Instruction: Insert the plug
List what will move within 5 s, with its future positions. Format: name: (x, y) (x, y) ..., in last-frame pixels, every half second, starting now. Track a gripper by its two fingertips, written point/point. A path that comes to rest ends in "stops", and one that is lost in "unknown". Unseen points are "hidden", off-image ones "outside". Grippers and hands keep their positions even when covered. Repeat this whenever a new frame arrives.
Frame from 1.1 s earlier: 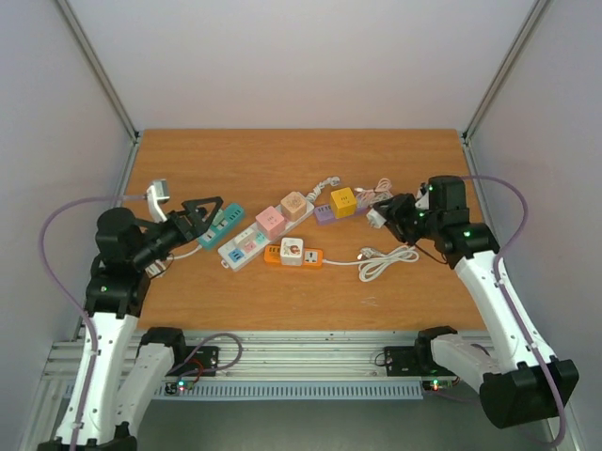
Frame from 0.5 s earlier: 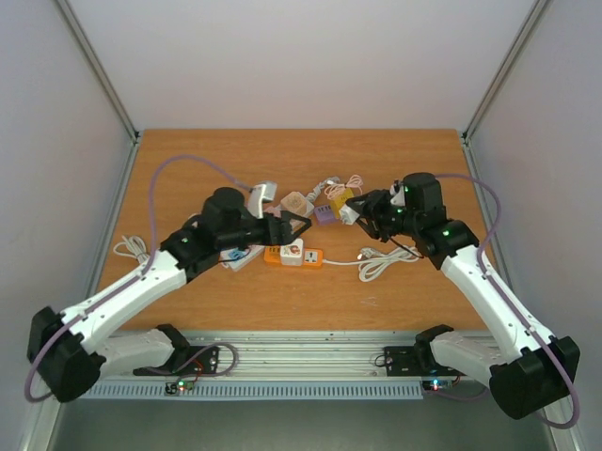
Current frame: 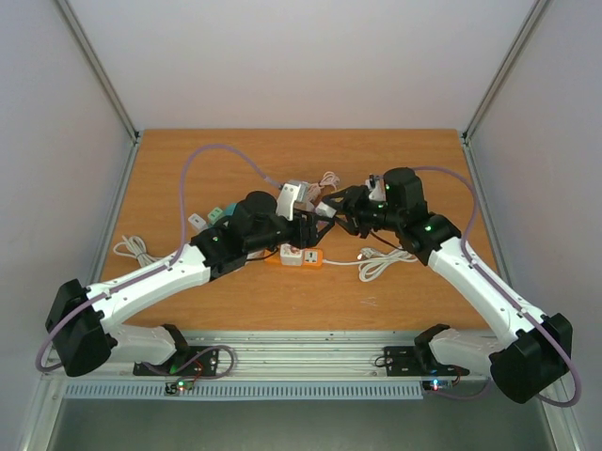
white charger plug: (325, 210) (324, 209) (322, 213) (321, 218) (321, 221) (323, 215) (351, 189) (338, 184) hidden hidden hidden
coiled pink cable: (323, 185) (323, 185) (323, 183) (324, 181) (324, 181) (324, 175) (345, 168) (325, 173) (326, 179) stops
robot's left gripper: (317, 214)/(333, 220) (319, 212)/(327, 215) (319, 215)/(326, 221) (313, 218)/(319, 227) (314, 220)/(319, 230) (298, 204)/(320, 236) (233, 198)/(270, 207) (224, 210)/(260, 216) (224, 212)/(261, 218) stops
robot's right gripper: (320, 203)/(328, 210) (317, 202)/(325, 210) (312, 206)/(323, 214) (309, 214)/(317, 217) (316, 216)/(321, 217) (320, 210)/(326, 208) (348, 184)/(361, 180) (333, 181)/(345, 174) (336, 190)/(348, 183) stops

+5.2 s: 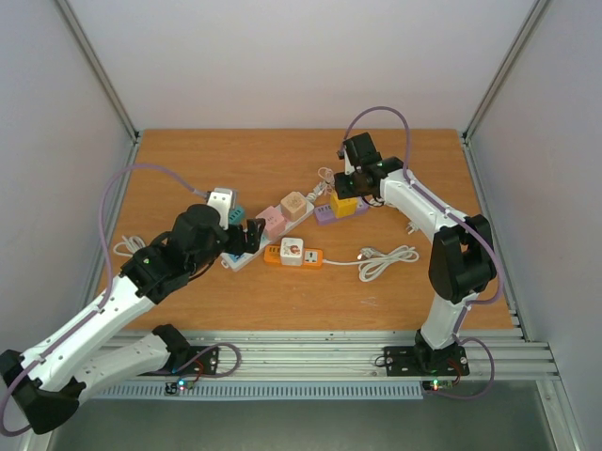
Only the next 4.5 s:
robot's left gripper: (227, 215)/(263, 222) (227, 215)/(264, 222) (228, 216)/(265, 223) (228, 216)/(265, 223) (228, 216)/(264, 223) (228, 216)/(264, 224) (227, 218)/(264, 225) (225, 218)/(262, 225) (215, 222)/(253, 222) (188, 221)/(225, 217)
robot's right gripper: (337, 189)/(349, 182) (338, 190)/(350, 183) (335, 192)/(347, 185) (337, 193)/(349, 185) (339, 196)/(352, 190) (337, 197)/(350, 192) (337, 195)/(350, 190) (337, 204)/(354, 197) (343, 205)/(367, 194) (387, 205)/(425, 198)

